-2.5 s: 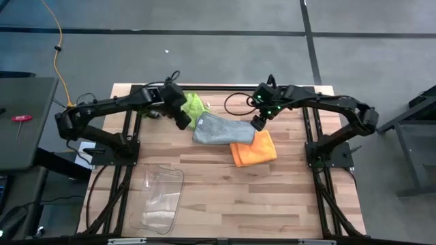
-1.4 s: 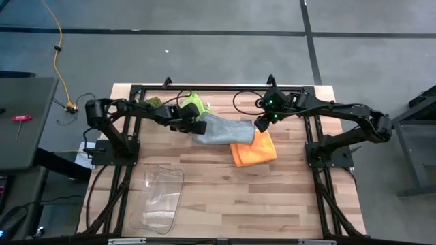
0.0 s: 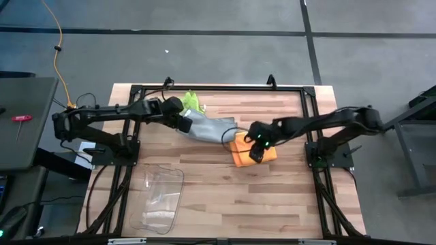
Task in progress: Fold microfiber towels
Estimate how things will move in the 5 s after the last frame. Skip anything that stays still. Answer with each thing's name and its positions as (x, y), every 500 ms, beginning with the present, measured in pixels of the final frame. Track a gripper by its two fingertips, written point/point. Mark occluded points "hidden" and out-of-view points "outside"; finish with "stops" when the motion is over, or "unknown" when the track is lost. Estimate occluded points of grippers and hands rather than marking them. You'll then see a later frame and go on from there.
gray microfiber towel: (206, 127) (207, 128) (208, 129) (208, 129) (208, 129) (208, 129) (216, 134) (223, 139) (228, 142) stops
orange microfiber towel: (253, 148) (261, 137) (270, 127) (278, 116) stops
robot's left gripper: (183, 123)/(183, 123) (183, 123)/(183, 123) (183, 124)/(183, 124) (184, 129)/(184, 129) (182, 126)/(182, 126) (182, 126)/(182, 126) (182, 127)/(182, 127) (193, 143)/(193, 143) (198, 147)/(198, 147) (191, 144)/(194, 145) (194, 127)/(198, 131)
robot's right gripper: (250, 153)/(253, 148) (248, 152)/(248, 152) (262, 134)/(262, 134) (272, 120)/(272, 120) (269, 109)/(270, 109) (231, 131)/(231, 131) (228, 136)/(228, 136) (244, 144)/(244, 144) (249, 148)/(249, 148) (250, 147)/(250, 147) (248, 138)/(248, 138)

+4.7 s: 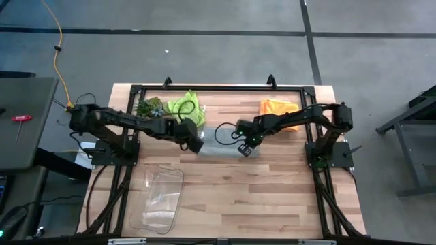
robot's left gripper: (192, 139)/(196, 141) (198, 127)/(202, 131) (201, 125)/(206, 128) (202, 126)/(207, 129) (203, 124)/(207, 127) (203, 127)/(206, 129) (205, 126)/(206, 127) stops
robot's right gripper: (249, 145)/(249, 145) (254, 134)/(255, 133) (254, 133)/(259, 129) (254, 133)/(259, 129) (253, 133)/(259, 129) (253, 133)/(259, 129) (253, 133)/(258, 129) (261, 136)/(266, 132) (258, 133)/(264, 131) (255, 136)/(260, 133) (256, 136)/(259, 134)

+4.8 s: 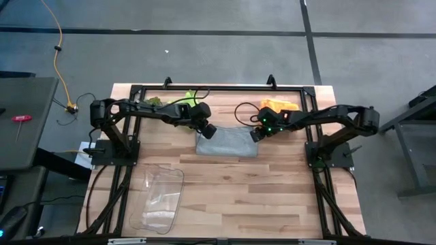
robot's left gripper: (207, 124)/(207, 124) (207, 124)/(207, 124) (207, 124)/(207, 124) (201, 121)/(201, 121) (196, 121)/(196, 121) (196, 120)/(196, 120) (194, 116)/(196, 117) (192, 111)/(198, 115) (201, 107)/(205, 112) (198, 112)/(200, 117) (197, 114)/(200, 119)
robot's right gripper: (254, 135)/(258, 134) (256, 135)/(258, 134) (257, 134)/(257, 134) (255, 131)/(255, 131) (251, 129)/(251, 129) (253, 128)/(253, 128) (252, 126)/(257, 125) (251, 127)/(257, 125) (254, 128)/(261, 126) (250, 136)/(256, 136) (247, 139)/(253, 139)

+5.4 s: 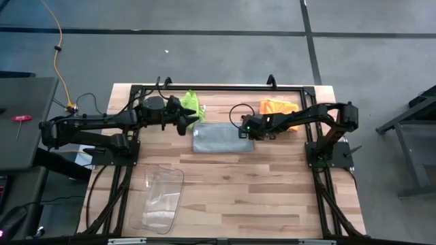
gray microfiber towel: (223, 137) (232, 140) (236, 141) (228, 140) (223, 140) stops
robot's left gripper: (197, 113)/(199, 118) (196, 112)/(199, 118) (196, 113)/(199, 118) (196, 113)/(199, 118) (195, 114)/(198, 119) (195, 114)/(198, 119) (195, 114)/(198, 119) (195, 115)/(198, 120) (196, 116)/(199, 122) (188, 116)/(187, 123) (179, 115)/(177, 121)
robot's right gripper: (250, 139)/(251, 139) (259, 141)/(259, 141) (262, 139)/(262, 139) (238, 134)/(238, 134) (225, 134)/(225, 134) (223, 137)/(224, 137) (213, 125)/(217, 128) (235, 135)/(244, 137) (240, 138)/(249, 140) (237, 144)/(246, 146) (234, 141)/(242, 145)

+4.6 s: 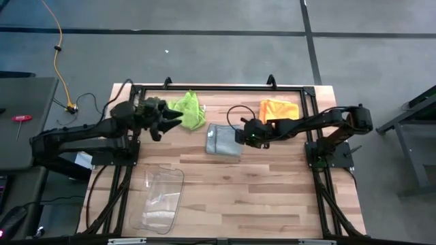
gray microfiber towel: (224, 140) (224, 139) (223, 138) (223, 137) (247, 127) (259, 109) (272, 110) (277, 112) stops
robot's left gripper: (184, 115)/(183, 122) (179, 115)/(178, 122) (182, 118)/(181, 124) (182, 116)/(181, 121) (181, 113)/(181, 119) (181, 113)/(181, 118) (181, 112)/(181, 117) (181, 111)/(181, 116) (181, 112)/(181, 117) (181, 112)/(181, 117) (181, 107)/(184, 112)
robot's right gripper: (237, 142)/(246, 144) (232, 141)/(241, 144) (231, 141)/(238, 143) (236, 138)/(236, 138) (252, 121)/(252, 121) (262, 101)/(262, 101) (286, 108)/(286, 108) (290, 111)/(290, 111) (291, 112)/(291, 112) (292, 111)/(299, 110) (277, 94)/(287, 94)

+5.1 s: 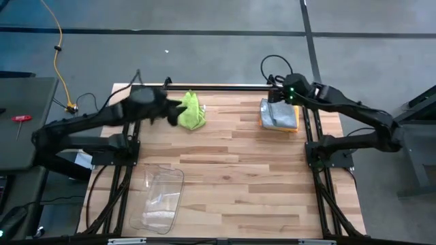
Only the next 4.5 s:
green microfiber towel: (187, 112) (187, 112) (187, 112) (187, 112) (187, 112) (208, 148) stops
robot's left gripper: (182, 103)/(187, 108) (186, 101)/(193, 106) (181, 108)/(188, 112) (193, 123)/(194, 123) (195, 121)/(195, 121) (207, 158)/(207, 158) (205, 152)/(205, 152) (197, 131)/(197, 131) (193, 128)/(193, 128) (193, 130)/(193, 130)
robot's right gripper: (272, 92)/(281, 92) (262, 102)/(271, 101) (257, 109)/(266, 107) (256, 110)/(265, 107) (254, 111)/(263, 109) (254, 111)/(263, 108) (238, 130)/(246, 128) (230, 135)/(238, 134) (226, 137)/(232, 137) (231, 134)/(232, 134)

